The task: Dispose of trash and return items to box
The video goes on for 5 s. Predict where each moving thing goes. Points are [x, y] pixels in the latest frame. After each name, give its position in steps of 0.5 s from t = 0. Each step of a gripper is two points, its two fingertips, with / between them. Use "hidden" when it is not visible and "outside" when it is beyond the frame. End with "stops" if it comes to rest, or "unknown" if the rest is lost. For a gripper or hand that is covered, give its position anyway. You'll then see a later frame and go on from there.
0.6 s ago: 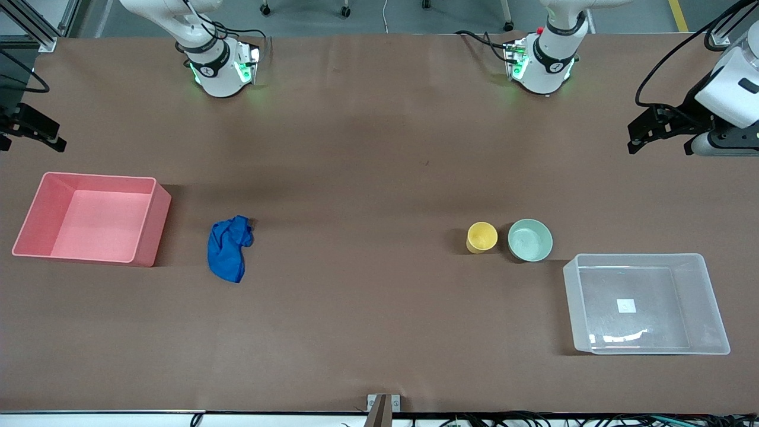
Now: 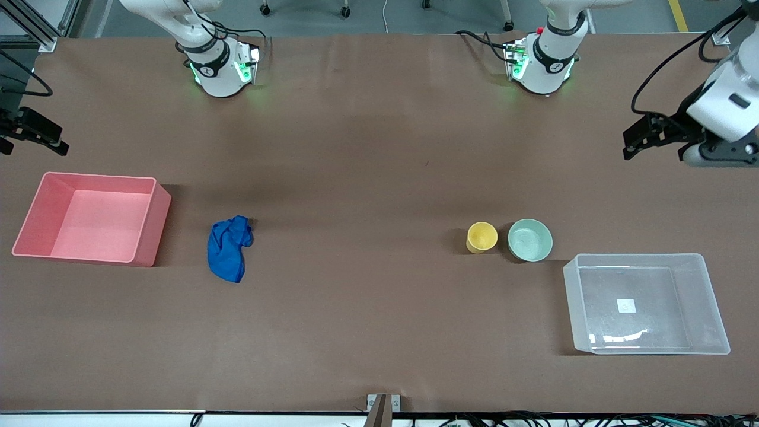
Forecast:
blue cloth: [229, 248] [229, 248] [229, 248] [229, 248] [229, 248] [229, 248] [214, 246] [194, 244] [173, 242] [127, 229] [100, 221]
green bowl: [530, 240] [530, 240] [530, 240] [530, 240] [530, 240] [535, 248] [554, 260] [577, 271] [600, 283] stops
robot's left gripper: [626, 156]/[677, 157] [596, 201]/[638, 198] [558, 231]/[591, 226] [543, 241]/[566, 237] [539, 243]/[553, 241] [548, 246]/[548, 246] [593, 259]/[594, 258] [641, 285]/[643, 285] [633, 292]/[634, 292] [622, 291]/[628, 291] [620, 283]/[648, 285]
robot's right gripper: [14, 150]/[65, 151] [16, 155]/[66, 156] [57, 204]/[103, 203] [118, 251]/[157, 251] [172, 266]/[206, 267] [193, 258]/[225, 259] [205, 255]/[232, 255] [214, 252]/[222, 252] [175, 248]/[177, 248] [96, 224]/[98, 224] [79, 220]/[81, 220]

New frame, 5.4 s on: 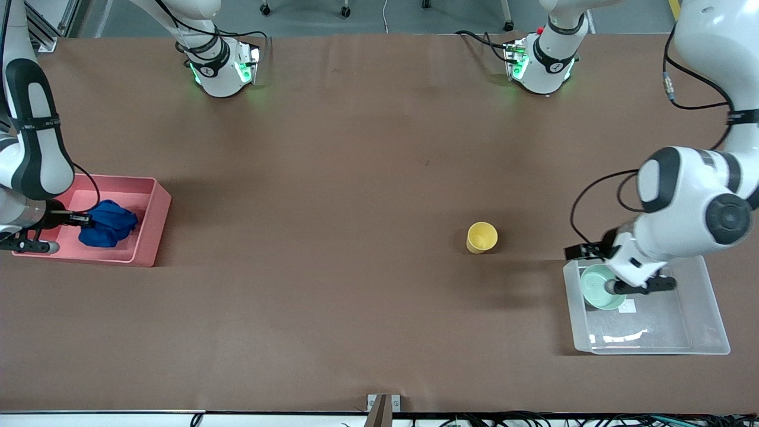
yellow cup: [482, 237] [482, 237] [482, 237] [482, 241] [518, 248] [567, 258] [602, 269] [619, 277] [616, 280] stops
robot's left gripper: [568, 257]/[603, 255] [505, 242]/[537, 235] [488, 238]/[508, 232] [488, 238]/[492, 237] [517, 246]/[518, 246] [616, 261]/[617, 261] [642, 274]/[643, 274] [631, 284]/[632, 284] [621, 288]/[635, 288] [653, 269]/[696, 271] [656, 212]/[709, 215]
robot's right gripper: [89, 223]/[92, 224] [55, 237]/[75, 238] outside/[23, 226] outside/[28, 177] [6, 139]/[58, 140] outside/[47, 137] [1, 142]/[55, 144] stops

